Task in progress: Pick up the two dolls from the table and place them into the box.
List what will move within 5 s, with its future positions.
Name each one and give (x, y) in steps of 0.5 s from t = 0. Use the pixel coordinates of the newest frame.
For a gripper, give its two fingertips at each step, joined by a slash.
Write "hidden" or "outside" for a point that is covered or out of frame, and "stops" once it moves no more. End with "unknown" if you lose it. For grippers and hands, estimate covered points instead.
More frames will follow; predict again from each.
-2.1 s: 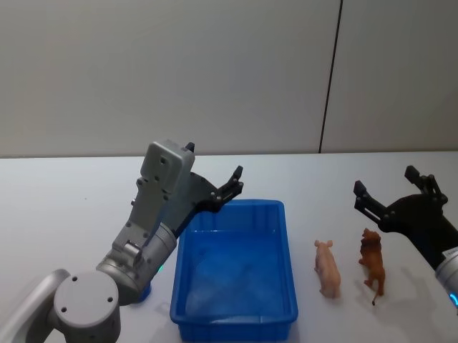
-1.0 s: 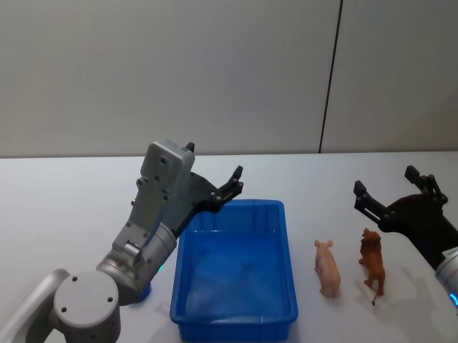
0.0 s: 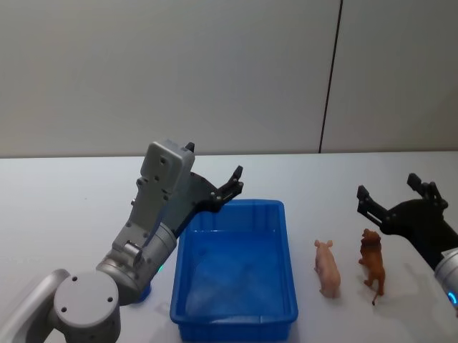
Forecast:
brown toy lion: (372, 261) (372, 261) (372, 261) (372, 261) (372, 261) (371, 253) (368, 232) (353, 212) (316, 201) (272, 217) (231, 259)
robot's right gripper: (361, 193)/(408, 181) (360, 212)/(406, 203) (358, 232)/(402, 226) (358, 250)/(402, 244) (357, 265)/(393, 261) (367, 274)/(382, 273) (366, 258)/(378, 256) (349, 231)/(362, 227) (312, 220)/(324, 214) (261, 228)/(276, 216) (228, 238)/(256, 214)

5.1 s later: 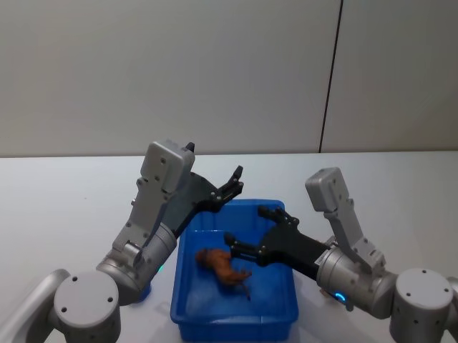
pink toy pig: (327, 269) (327, 269) (327, 269) (327, 269) (327, 269) (327, 269) (327, 269) (326, 266) (322, 252) (302, 227) (272, 237)
robot's right gripper: (227, 239)/(258, 213) (243, 235)/(277, 211) (270, 236)/(308, 215) (290, 241)/(331, 224) (301, 249)/(343, 235) (304, 263)/(346, 250) (304, 270)/(340, 259) (312, 268)/(329, 263) (311, 255)/(327, 251) (293, 231)/(308, 225) (258, 224)/(273, 215)

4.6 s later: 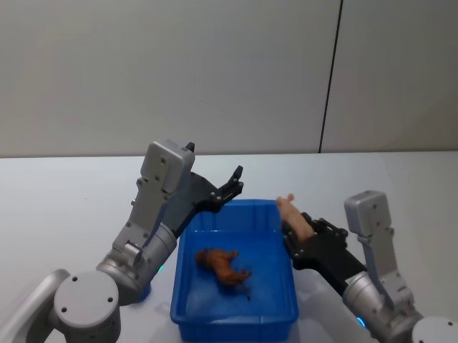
pink toy pig: (297, 222) (265, 240) (252, 250) (250, 253) stops
robot's left gripper: (192, 144)/(238, 167) (192, 144)/(238, 167) (192, 144)/(238, 167) (192, 144)/(238, 167) (192, 144)/(238, 167) (184, 149)/(229, 171) (159, 166)/(204, 185) (138, 191)/(182, 207) (120, 216)/(164, 230) (114, 238)/(156, 251) (115, 249)/(156, 262)
robot's right gripper: (286, 227)/(302, 220) (252, 225)/(271, 214) (242, 228)/(279, 208) (266, 223)/(307, 205) (287, 224)/(330, 208) (294, 224)/(338, 209) stops

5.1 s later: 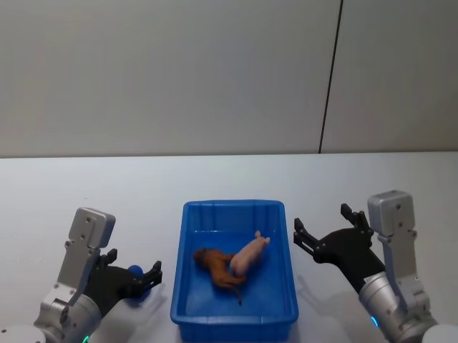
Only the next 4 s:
small blue toy: (136, 284) (136, 284) (136, 283) (139, 273) (151, 248) (172, 221) (198, 239) (204, 308) (205, 309)
robot's left gripper: (115, 250)/(157, 263) (119, 256)/(153, 267) (128, 261)/(142, 265) (134, 259)/(143, 262) (143, 227)/(151, 230) (170, 201)/(177, 204) (203, 199)/(218, 208) (214, 198)/(244, 220) (216, 198)/(251, 224)

